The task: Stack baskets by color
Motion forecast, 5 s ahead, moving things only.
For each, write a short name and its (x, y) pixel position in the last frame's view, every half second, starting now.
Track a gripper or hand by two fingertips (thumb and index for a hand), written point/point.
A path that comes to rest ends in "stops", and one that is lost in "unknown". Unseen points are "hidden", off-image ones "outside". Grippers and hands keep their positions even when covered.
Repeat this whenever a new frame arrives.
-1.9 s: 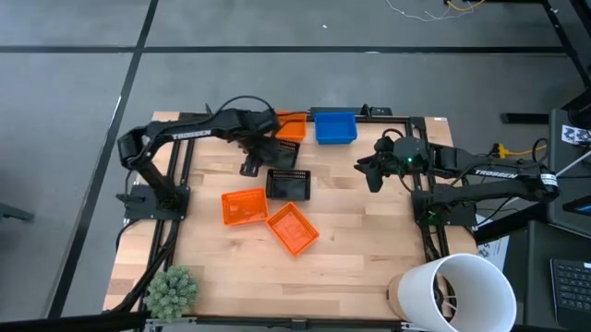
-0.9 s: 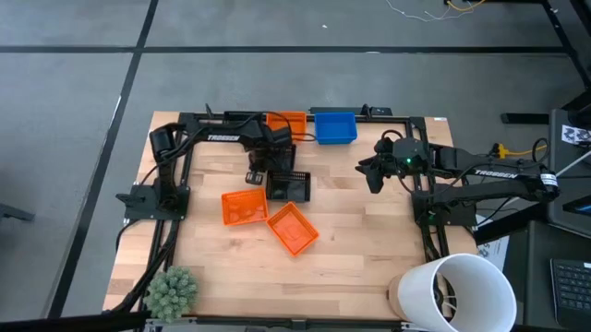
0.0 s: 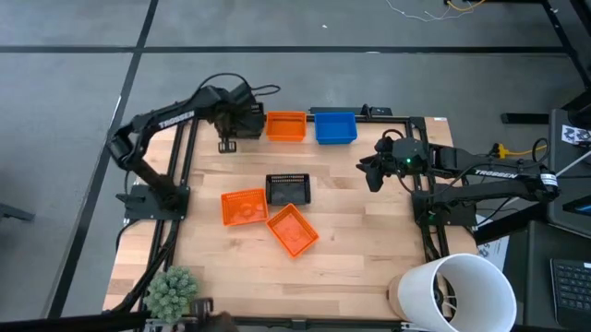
black plastic basket: (288, 189) (288, 189) (288, 189) (288, 189) (288, 189) (288, 189) (288, 189) (288, 189) (287, 189) (274, 165) (253, 127)
orange plastic basket: (245, 207) (245, 207) (245, 207) (245, 207) (245, 207) (245, 207) (245, 207) (245, 207) (242, 206) (234, 205) (231, 205)
human hand: outside (175, 308)/(186, 307) (175, 306)/(186, 305) (174, 305)/(185, 303) (172, 305)/(183, 301) outside outside outside outside outside (187, 312)/(199, 305)
robot's left gripper: (231, 133)/(231, 133) (227, 126)/(227, 126) (229, 130)/(229, 130) (231, 129)/(231, 130) (229, 125)/(229, 131) (262, 132)/(263, 139) (284, 172)/(283, 179) (286, 171)/(285, 178) (287, 177)/(286, 184) (286, 156)/(286, 156) (239, 104)/(239, 104)

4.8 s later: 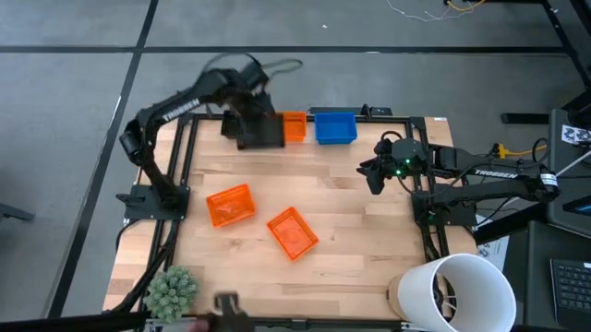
black plastic basket: (260, 131) (243, 120) (243, 120) (245, 122) stops
orange plastic basket: (231, 205) (231, 205) (231, 205) (231, 205) (231, 205) (231, 205) (231, 205) (231, 205) (236, 201) (260, 166) (286, 120)
human hand: (197, 325)/(207, 321) (171, 294)/(187, 282) (166, 287)/(183, 274) (166, 287)/(182, 274) (179, 313)/(197, 302) outside outside outside outside outside (232, 312)/(249, 303)
robot's left gripper: (257, 117)/(257, 117) (235, 102)/(235, 102) (242, 108)/(242, 108) (244, 107)/(243, 110) (242, 107)/(242, 112) (245, 150)/(245, 154) (233, 180)/(235, 185) (228, 186)/(229, 191) (233, 192)/(234, 196) (272, 149)/(272, 149) (292, 104)/(292, 104)

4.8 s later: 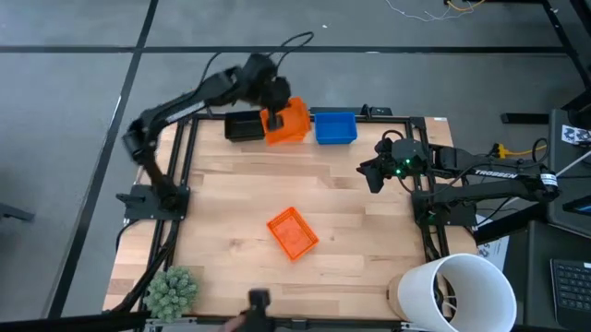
human hand: (230, 324)/(245, 316) (235, 294)/(256, 283) (236, 286)/(260, 273) (236, 283)/(261, 269) outside outside outside outside outside outside outside
robot's left gripper: (291, 104)/(291, 104) (297, 107)/(297, 107) (294, 105)/(294, 105) (292, 107)/(292, 110) (295, 137)/(294, 140) (301, 184)/(299, 188) (296, 203)/(294, 206) (308, 211)/(306, 215) (305, 217)/(303, 221) stops
robot's right gripper: (357, 170)/(360, 166) (357, 170)/(360, 165) (357, 170)/(360, 165) (357, 170)/(360, 165) (357, 169)/(360, 165) (359, 176)/(362, 171) (387, 203)/(392, 201) (391, 209)/(395, 206) stops

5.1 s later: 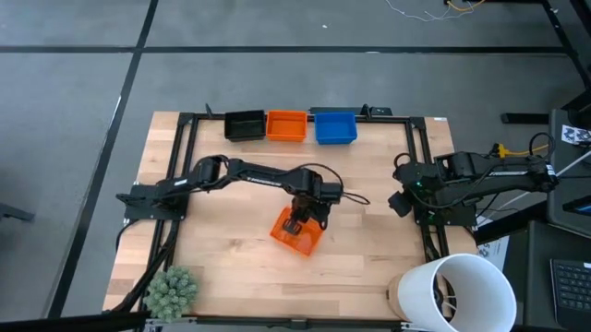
orange plastic basket: (297, 231) (313, 172) (294, 101) (284, 113) (285, 124) stops
human hand: outside outside (227, 292)/(248, 278) (222, 285)/(243, 270) (229, 279)/(254, 267) (232, 282)/(257, 267) (231, 294)/(256, 275) (218, 299)/(230, 281) (225, 308)/(237, 296) (232, 318)/(244, 311) (235, 326)/(248, 323)
robot's left gripper: (304, 220)/(304, 220) (316, 159)/(316, 159) (294, 90)/(294, 90) (283, 101)/(283, 101) (286, 112)/(286, 112) (287, 111)/(286, 114) (288, 106)/(288, 111) (262, 111)/(264, 115) (255, 121)/(257, 125) (263, 133)/(264, 135) (263, 140)/(263, 140)
robot's right gripper: (390, 208)/(394, 204) (388, 202)/(392, 199) (378, 191)/(382, 188) (367, 178)/(371, 176) stops

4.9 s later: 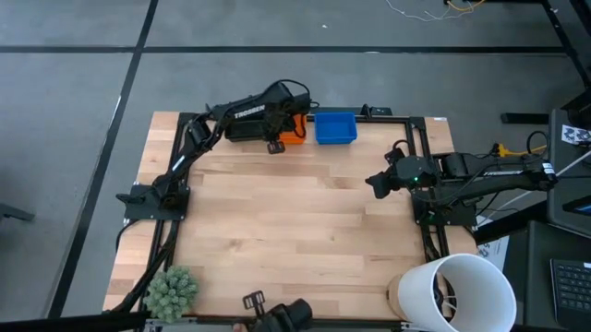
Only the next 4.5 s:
robot's left gripper: (265, 140)/(265, 140) (256, 148)/(256, 148) (266, 141)/(266, 141) (268, 130)/(268, 130) (237, 121)/(237, 121) (246, 157)/(246, 157) (245, 168)/(245, 168) (241, 172)/(241, 172) (240, 178)/(240, 178) (240, 178)/(240, 178)
robot's right gripper: (366, 181)/(370, 179) (366, 184)/(370, 181) (366, 184)/(370, 181) (365, 186)/(369, 184) (374, 178)/(376, 172) (374, 193)/(372, 186) (373, 198)/(371, 191) stops

